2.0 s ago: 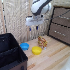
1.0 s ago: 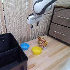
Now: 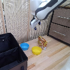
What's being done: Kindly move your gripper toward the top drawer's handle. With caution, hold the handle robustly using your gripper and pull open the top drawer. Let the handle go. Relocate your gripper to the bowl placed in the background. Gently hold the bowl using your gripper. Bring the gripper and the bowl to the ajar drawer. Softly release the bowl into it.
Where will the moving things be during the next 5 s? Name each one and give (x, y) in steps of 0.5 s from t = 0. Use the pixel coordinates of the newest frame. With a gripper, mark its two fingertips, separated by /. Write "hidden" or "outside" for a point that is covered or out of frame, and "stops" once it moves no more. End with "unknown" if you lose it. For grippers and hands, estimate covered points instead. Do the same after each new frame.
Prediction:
gripper: (39, 25)/(36, 29) (40, 25)/(37, 30) (42, 24)/(39, 29) (47, 20)/(44, 26) (51, 17)/(48, 23) (56, 16)/(53, 22) (61, 15)/(58, 22) (66, 16)/(62, 22) (66, 17)/(63, 22) (65, 17)/(65, 18) (62, 19)/(61, 19)

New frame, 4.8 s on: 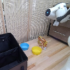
brown fabric drawer with silver handle: (62, 18) (61, 18) (60, 19) (59, 20) (59, 20) stops
gripper: (63, 18)/(63, 19) (60, 19)/(60, 20) (58, 19)/(58, 20) (58, 19)/(57, 22) (56, 18)/(54, 25) (52, 19)/(50, 26) (49, 22)/(49, 29) (50, 26)/(49, 32) (51, 28)/(49, 34) (51, 31)/(48, 36) (48, 32)/(44, 37)

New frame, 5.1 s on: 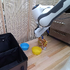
blue plastic bowl: (25, 46) (25, 46) (25, 46) (25, 46) (25, 46) (25, 46) (25, 46) (25, 46) (25, 46) (24, 46) (24, 41)
gripper: (47, 33)/(43, 37) (44, 35)/(39, 38) (38, 35)/(33, 38) (33, 34)/(28, 36) (32, 37)/(27, 39) (31, 39)/(26, 41) (31, 44)/(26, 45) (30, 46)/(25, 47) (30, 46)/(26, 47) (27, 46)/(27, 46) (27, 41)/(27, 41)

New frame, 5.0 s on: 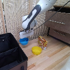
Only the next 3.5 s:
blue plastic bowl: (24, 41) (26, 32) (29, 23) (32, 14) (35, 5) (43, 4) (52, 2) (57, 2)
gripper: (27, 41)/(27, 41) (29, 32)/(29, 32) (32, 23)/(32, 23) (34, 14)/(34, 14) (40, 4)/(40, 4) (49, 0)/(49, 0) outside (65, 2)/(65, 3)

